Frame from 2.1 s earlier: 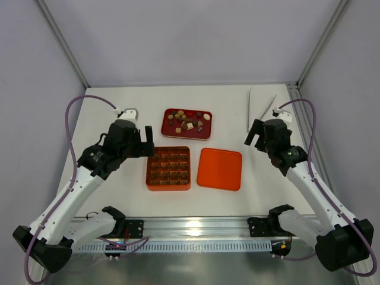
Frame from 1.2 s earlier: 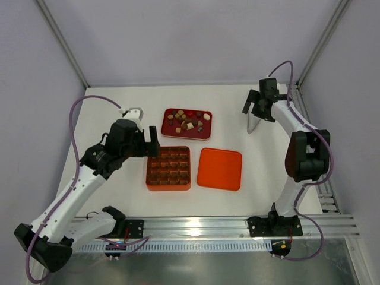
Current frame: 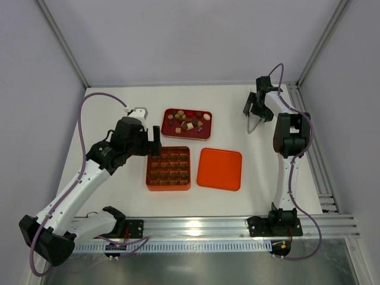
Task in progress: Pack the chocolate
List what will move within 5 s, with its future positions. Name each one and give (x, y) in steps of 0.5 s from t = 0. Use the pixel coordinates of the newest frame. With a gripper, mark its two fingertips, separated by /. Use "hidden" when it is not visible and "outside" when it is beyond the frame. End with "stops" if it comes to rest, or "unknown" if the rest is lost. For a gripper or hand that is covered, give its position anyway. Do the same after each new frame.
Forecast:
metal tongs: (256, 110) (256, 110) (257, 113) (253, 117) (248, 121) (228, 129) (221, 132) (207, 129) (200, 127) (196, 126) (195, 127)
robot's right gripper: (247, 117)/(264, 122) (249, 117)/(262, 121) (251, 120)/(259, 122) (252, 120)/(260, 122) (243, 123)/(251, 125) (226, 133)/(234, 133) (219, 139)/(226, 138) (204, 134)/(211, 132) (196, 129)/(203, 128) stops

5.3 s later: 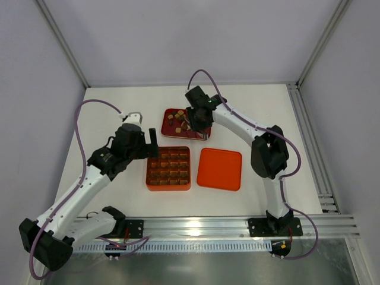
metal tongs: (195, 127) (195, 126) (196, 125) (196, 125) (195, 124) (193, 124) (189, 128) (180, 140) (172, 151) (168, 156) (169, 151)
brown chocolate: hidden hidden hidden (188, 120) (184, 117) (179, 114) (174, 117) (165, 130) (157, 143) (154, 152) (154, 156)
robot's left gripper: (135, 148)/(157, 147) (135, 148)/(157, 147) (135, 148)/(157, 147) (135, 148)/(157, 146) (134, 148)/(156, 146) (132, 147)/(154, 145) (122, 131)/(146, 127) (116, 127)/(141, 122) stops
robot's right gripper: (194, 131)/(201, 129) (194, 131)/(201, 129) (194, 130)/(200, 129) (196, 129)/(201, 127) (196, 126)/(202, 125) (196, 125)/(202, 123) (186, 138)/(193, 136) (172, 157)/(179, 154) (170, 160)/(176, 157) (167, 162)/(175, 158) (165, 160)/(174, 155)

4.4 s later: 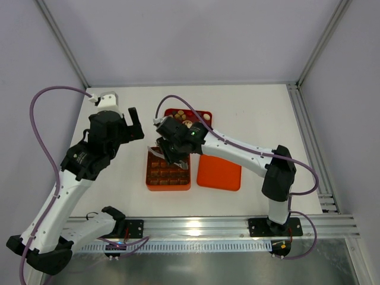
metal tongs: (168, 157) (167, 155) (180, 133) (196, 128) (198, 131) (199, 132) (199, 134) (199, 133) (199, 130) (200, 127) (198, 125)
white square chocolate: hidden hidden hidden (190, 126) (190, 126) (190, 126) (190, 126) (190, 126) (191, 124) (192, 121) (186, 116)
robot's right gripper: (167, 162)/(175, 158) (165, 160)/(174, 156) (179, 140)/(188, 137) (194, 132)/(202, 130) (197, 136)/(205, 133) (198, 137)/(205, 135) (198, 139)/(205, 137) (198, 137)/(204, 135) (199, 134)/(204, 133) (199, 131)/(205, 130) (199, 127)/(205, 126)

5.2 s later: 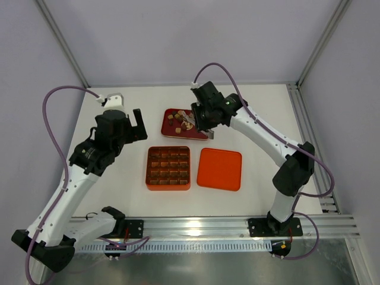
metal tongs: (197, 125) (183, 148) (179, 156) (178, 158) (187, 145) (202, 131) (202, 127) stops
white square chocolate: (183, 115) (168, 139) (165, 150) (164, 154) stops
robot's right gripper: (196, 129)/(202, 128) (181, 153)/(187, 150) (179, 161)/(185, 158) (176, 163)/(183, 159) (178, 159)/(186, 155) (201, 134)/(209, 132) (199, 131)/(206, 129) (201, 130)/(208, 128) (202, 127)/(209, 125) (203, 128)/(210, 126) (202, 130)/(209, 128)

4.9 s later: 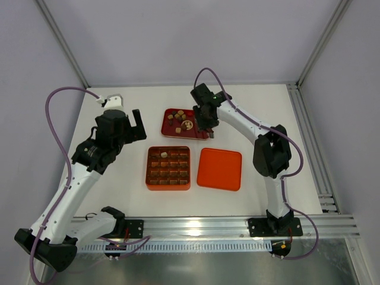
metal tongs: (204, 126) (204, 126) (204, 123) (204, 122) (196, 129) (189, 149) (187, 158) (187, 158) (188, 154) (202, 136) (206, 132)
dark chocolate: (196, 122) (196, 122) (197, 119) (195, 116) (184, 120) (174, 139) (173, 148) (173, 152) (173, 155) stops
robot's right gripper: (202, 130)/(209, 128) (203, 130)/(208, 128) (203, 127)/(208, 126) (203, 126)/(208, 124) (194, 132)/(200, 130) (188, 154)/(194, 151) (186, 162)/(192, 158) (186, 163)/(192, 160) (185, 159)/(194, 155) (205, 131)/(213, 130) (206, 140)/(212, 138)

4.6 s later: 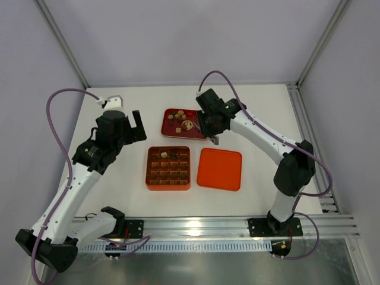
metal tongs: (206, 131) (207, 132) (207, 134) (208, 135) (208, 134) (208, 133) (205, 129) (201, 135) (197, 140) (198, 154) (198, 159)
caramel chocolate: hidden hidden hidden hidden hidden hidden hidden hidden (183, 132) (185, 145) (184, 153)
robot's right gripper: (204, 136)/(211, 134) (206, 139)/(212, 138) (206, 141)/(212, 139) (206, 140)/(211, 139) (206, 140)/(211, 139) (207, 139)/(211, 138) (206, 134)/(209, 133) (206, 132)/(210, 131) (196, 143)/(200, 141) (198, 161)/(201, 160) (196, 163)/(201, 161)

